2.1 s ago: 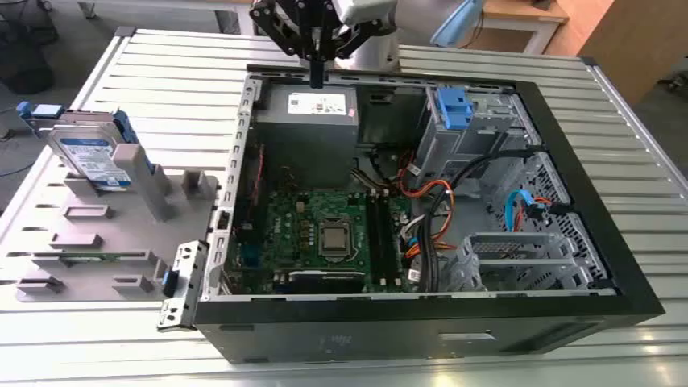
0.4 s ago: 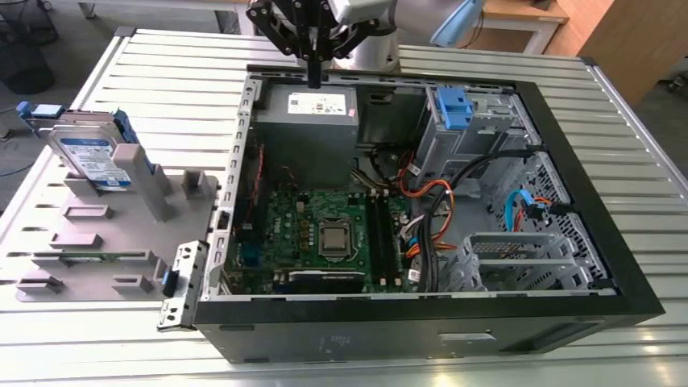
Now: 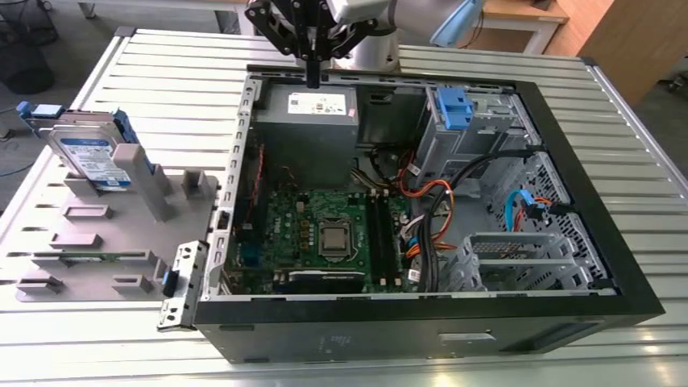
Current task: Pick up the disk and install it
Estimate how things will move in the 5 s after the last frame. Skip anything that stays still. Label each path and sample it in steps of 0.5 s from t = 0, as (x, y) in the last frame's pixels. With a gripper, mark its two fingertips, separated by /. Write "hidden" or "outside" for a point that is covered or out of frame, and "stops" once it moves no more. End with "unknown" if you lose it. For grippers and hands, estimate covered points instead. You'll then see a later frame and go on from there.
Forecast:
gripper: (316, 85)/(316, 85) (315, 85)/(315, 85) (313, 85)/(313, 85) (311, 85)/(310, 85) (307, 84)/(307, 84) (304, 84)/(304, 84) (302, 84)/(302, 84) (302, 84)/(302, 84) (301, 84)/(301, 84) (296, 84)/(296, 84) (293, 84)/(292, 84)

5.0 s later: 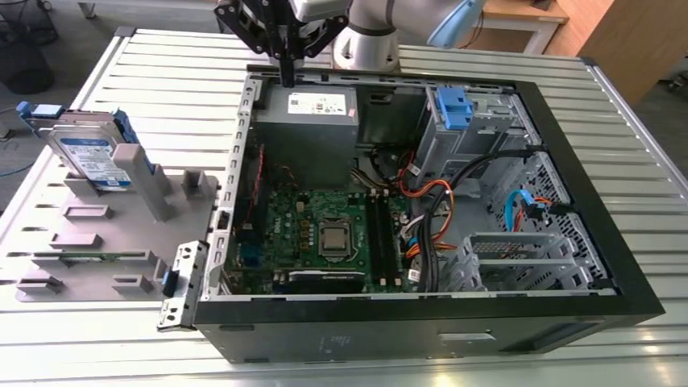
gripper: (293, 84)/(292, 84) (292, 84)/(291, 84) (291, 84)/(291, 84) (288, 84)/(287, 84) (280, 83)/(280, 83) (273, 83)/(273, 83) (266, 83)/(265, 83) (260, 83)/(259, 83) (253, 82)/(253, 82) (246, 82)/(245, 82) (238, 82)/(237, 82)

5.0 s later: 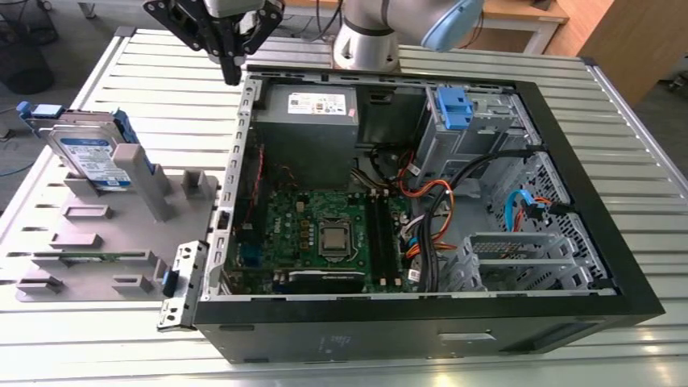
gripper: (238, 82)/(237, 82) (229, 81)/(228, 81) (220, 81)/(220, 81) (213, 81)/(212, 81) (207, 80)/(207, 80) (206, 80)/(206, 80) (206, 80)/(206, 80) (203, 80)/(202, 80) (194, 80)/(194, 80) (183, 80)/(183, 80) (172, 80)/(172, 79)

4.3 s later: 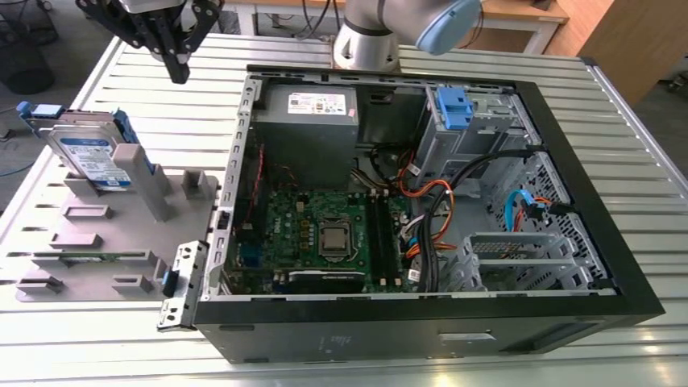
gripper: (188, 80)/(187, 80) (176, 80)/(176, 80) (166, 79)/(165, 79) (156, 79)/(156, 79) (150, 79)/(150, 79) (150, 79)/(149, 79) (149, 79)/(148, 79) (143, 79)/(142, 78) (134, 78)/(133, 78) (119, 78)/(119, 78) (104, 79)/(103, 79)

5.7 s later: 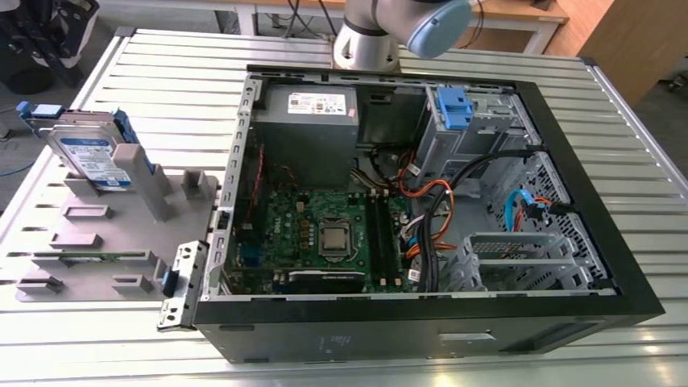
gripper: (82, 83)/(81, 83) (77, 85)/(77, 85) (77, 85)/(76, 85) (77, 89)/(77, 88) (77, 92)/(76, 92) (73, 96)/(73, 96) (71, 100)/(70, 100) (70, 104)/(69, 104) (70, 106)/(69, 106) stops

